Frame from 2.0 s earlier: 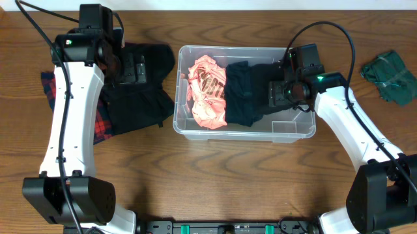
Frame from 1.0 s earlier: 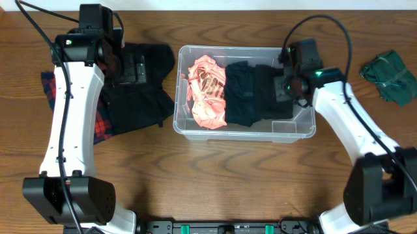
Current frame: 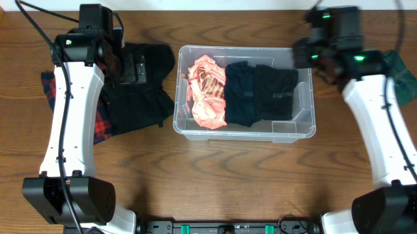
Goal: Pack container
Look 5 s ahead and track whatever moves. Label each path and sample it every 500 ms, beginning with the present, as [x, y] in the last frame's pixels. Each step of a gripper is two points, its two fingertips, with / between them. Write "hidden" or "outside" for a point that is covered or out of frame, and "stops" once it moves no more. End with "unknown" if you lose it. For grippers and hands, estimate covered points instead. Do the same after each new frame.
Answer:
green folded garment: [391, 77] [391, 77] [391, 77] [388, 79] [373, 81] [359, 82] [347, 84] [347, 84] [346, 83] [342, 80] [327, 62]
robot's right gripper: [298, 47]/[306, 46] [405, 49]/[405, 49] [413, 64]/[413, 64] [405, 92]/[405, 92] [373, 97]/[374, 97] [350, 84]/[354, 87] [372, 71]/[390, 83] [358, 89]/[376, 100] [354, 89]/[362, 94] [352, 86]/[353, 86] [382, 52]/[383, 52]

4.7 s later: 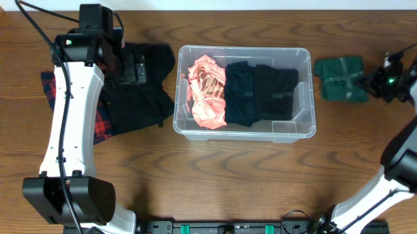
green folded garment: [341, 79] [318, 51] [286, 56] [242, 99] [235, 102] [213, 110] [207, 112] [210, 113] stops
robot's right gripper: [361, 80]/[361, 80] [367, 40]/[368, 41] [266, 62]/[266, 62] [254, 91]/[254, 91] [244, 94]/[244, 94] [224, 102]/[224, 102] [215, 110]/[215, 110] [212, 120]/[218, 96] [203, 84]/[216, 65] [199, 110]/[199, 110] [195, 111]/[195, 111]

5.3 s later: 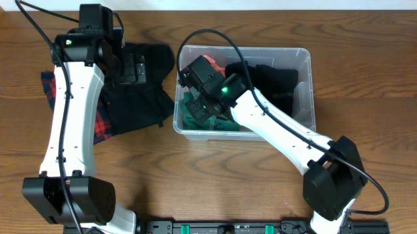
robot's left gripper: [104, 79]/[140, 76] [104, 79]/[140, 76] [104, 79]/[140, 76] [104, 79]/[140, 76] [104, 79]/[140, 76] [104, 79]/[140, 76] [104, 79]/[140, 76] [104, 79]/[140, 76] [96, 66]/[133, 65] [80, 61]/[118, 57] [11, 97]/[43, 76]
robot's right gripper: [198, 104]/[198, 104] [209, 102]/[209, 102] [206, 103]/[207, 103] [220, 96]/[221, 96] [223, 108]/[225, 107] [215, 102]/[225, 97] [282, 74]/[319, 71] [356, 77]/[396, 87] stops

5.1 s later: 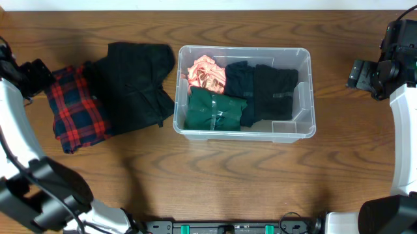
red plaid folded shirt: [79, 107] [79, 107] [79, 107] [79, 107] [79, 107] [77, 105] [79, 106] [92, 58] [145, 62] [207, 79] [246, 92]
robot's left gripper: [16, 100]/[47, 80] [43, 121]/[69, 103] [51, 121]/[74, 104] [53, 120]/[75, 104] [58, 118]/[75, 106] [66, 113]/[67, 112] [60, 108]/[61, 107] [67, 58]/[69, 57] [171, 56]/[173, 57] [228, 79]/[229, 82] [233, 80]/[234, 82]

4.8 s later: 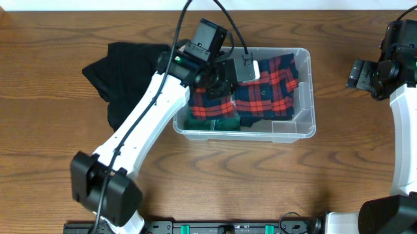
red plaid folded shirt: [245, 90] [246, 96] [250, 107] stops
robot's left gripper: [233, 79]/[234, 82] [239, 86]/[239, 88] [243, 96]/[243, 102] [242, 68]/[248, 98] [233, 80]/[233, 80] [228, 89]/[229, 89] [226, 102]/[226, 103] [225, 101]/[226, 101] [222, 90]/[222, 91] [201, 83]/[201, 83] [201, 91]/[202, 92]

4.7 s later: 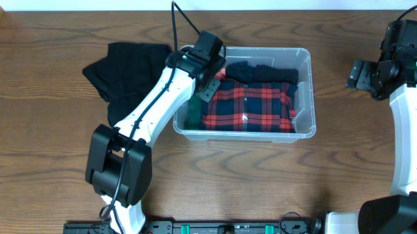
robot's left gripper: [201, 88]/[201, 88] [201, 80]/[202, 80] [213, 62]/[216, 65] [224, 61]/[238, 85] [241, 76]/[251, 105] [168, 42]/[194, 61] [96, 61]/[126, 56] [95, 95]/[119, 80] [98, 105]/[120, 89] [109, 103]/[126, 88] [117, 100]/[127, 92]

